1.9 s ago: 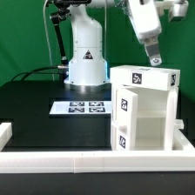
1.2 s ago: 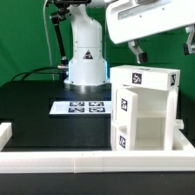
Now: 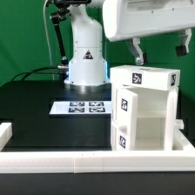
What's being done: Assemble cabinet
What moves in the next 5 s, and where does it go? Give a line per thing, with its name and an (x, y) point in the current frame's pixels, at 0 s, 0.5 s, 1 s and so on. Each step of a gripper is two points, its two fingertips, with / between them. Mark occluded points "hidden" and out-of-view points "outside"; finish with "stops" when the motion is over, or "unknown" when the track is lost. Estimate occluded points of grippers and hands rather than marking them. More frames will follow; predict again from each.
white cabinet top block: (145, 77) (145, 77) (146, 77) (146, 77) (145, 77) (144, 77) (142, 77) (140, 77) (141, 76) (143, 75) (146, 76)
white cabinet body with doors: (144, 119) (144, 119) (144, 119) (144, 119) (143, 119) (142, 119) (140, 119) (139, 119) (138, 119) (139, 118) (141, 118)
gripper: (145, 63)/(177, 57) (137, 71)/(164, 64) (129, 80)/(157, 73) (133, 79)/(153, 74) (129, 79)/(154, 74) (128, 78)/(157, 74) (128, 78)/(158, 74) (130, 78)/(157, 74) (133, 77)/(154, 73) (138, 76)/(149, 74) (146, 75)/(149, 75)

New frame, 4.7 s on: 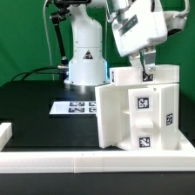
white cabinet top block: (144, 75) (147, 76) (152, 76) (154, 77) (158, 77) (161, 77) stops
white cabinet body with doors: (139, 118) (142, 118) (146, 118) (148, 118) (151, 119) (153, 119) stops
gripper: (140, 75)/(149, 74) (151, 75)/(148, 77) (159, 74)/(148, 77) (161, 73)/(149, 77) (167, 60)/(150, 65) (167, 57)/(155, 59) (159, 60)/(176, 55) (157, 57)/(190, 47) (153, 60)/(193, 48) (149, 61)/(188, 50) (147, 66)/(177, 57)

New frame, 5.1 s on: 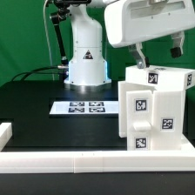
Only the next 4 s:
white cabinet top block: (161, 77) (161, 77) (160, 77) (160, 77) (159, 77) (156, 77) (148, 77) (151, 78) (157, 79)
white cabinet body with doors: (153, 119) (153, 119) (152, 119) (151, 119) (150, 119) (149, 119) (143, 119) (144, 120) (148, 120)
gripper: (147, 67)/(175, 58) (142, 73)/(167, 65) (141, 77)/(165, 68) (144, 76)/(162, 69) (141, 75)/(165, 69) (139, 75)/(168, 69) (137, 74)/(166, 69) (132, 75)/(169, 69) (133, 62)/(174, 53)

